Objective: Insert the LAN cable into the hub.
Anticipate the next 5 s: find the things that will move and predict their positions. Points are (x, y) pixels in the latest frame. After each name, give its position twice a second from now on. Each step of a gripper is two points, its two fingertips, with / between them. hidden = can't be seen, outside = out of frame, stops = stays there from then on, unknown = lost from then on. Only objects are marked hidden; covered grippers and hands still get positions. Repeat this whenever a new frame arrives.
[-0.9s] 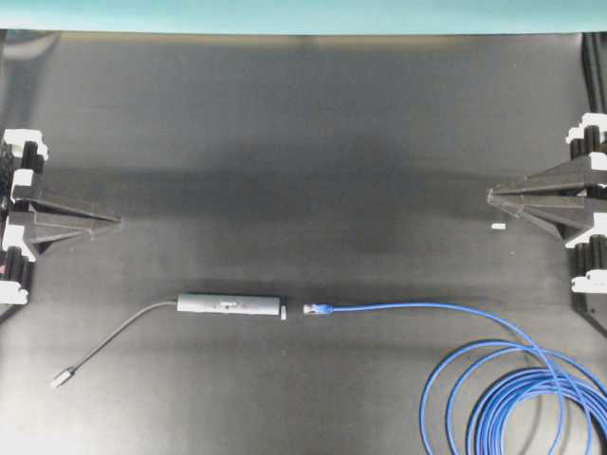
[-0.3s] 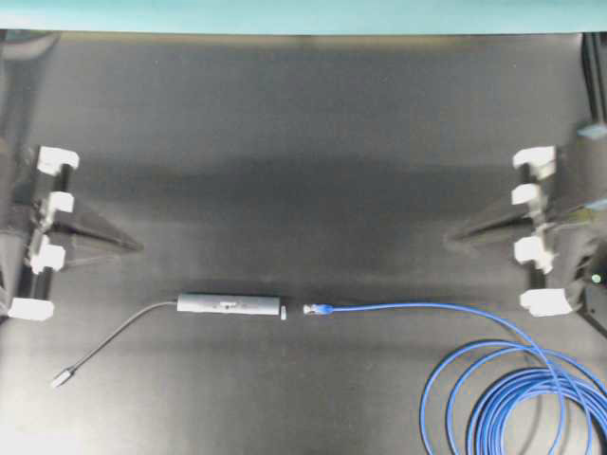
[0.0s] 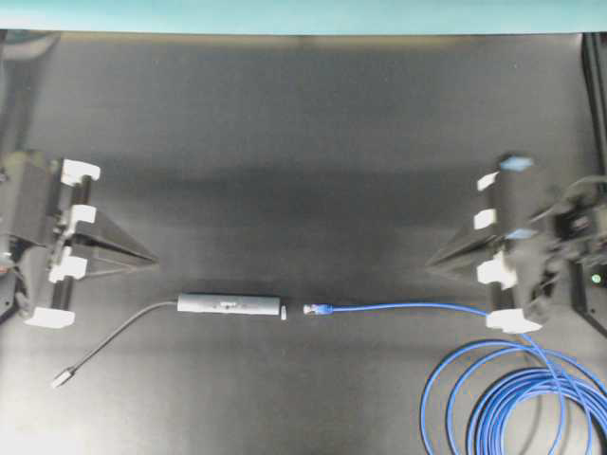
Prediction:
silver USB hub: (229, 304) (229, 304) (229, 304) (229, 304) (229, 304) (228, 314) (220, 307) (213, 301) (211, 299) (211, 300) (226, 300)
blue LAN cable plug: (318, 309) (318, 309) (318, 309) (318, 309) (318, 309) (318, 309) (318, 309) (318, 309) (317, 311) (316, 314) (301, 310)
robot's left gripper: (173, 255)/(172, 262) (191, 242)/(181, 297) (205, 256)/(196, 309) (242, 271)/(236, 320) (243, 283)/(239, 325) (248, 298)/(245, 319) (246, 284)/(245, 306) (234, 284)/(233, 307) (234, 285)/(232, 307) (234, 286)/(232, 309) (246, 287)/(243, 311)
robot's right gripper: (424, 268)/(423, 259) (404, 299)/(401, 236) (399, 300)/(395, 235) (399, 304)/(396, 239) (400, 309)/(397, 244) (399, 311)/(396, 247) (367, 323)/(365, 264) (333, 333)/(332, 277) (331, 326)/(330, 296) (327, 319)/(327, 310) (311, 316)/(311, 307)

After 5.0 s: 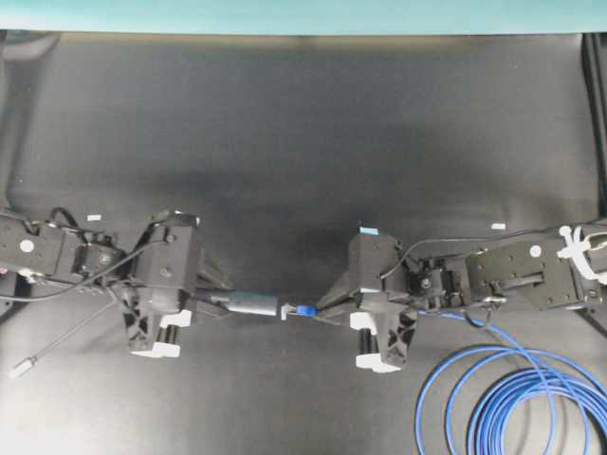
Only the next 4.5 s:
silver USB hub: (226, 300) (227, 302) (230, 303) (235, 304) (237, 305) (240, 304) (245, 304) (241, 305) stops
robot's left gripper: (247, 287)/(243, 311) (250, 288)/(247, 312) (254, 289)/(250, 313) (263, 290)/(259, 314) (270, 292)/(266, 315) (277, 292)/(273, 316) (281, 292)/(277, 316) (271, 294)/(267, 317) (266, 289)/(263, 313) unknown
robot's right gripper: (311, 316)/(311, 307) (306, 314)/(306, 305) (301, 316)/(301, 307) (302, 318)/(302, 309) (300, 316)/(300, 306) (301, 314)/(301, 304) (302, 312)/(302, 303) (296, 325)/(297, 281) (326, 328)/(326, 265) unknown

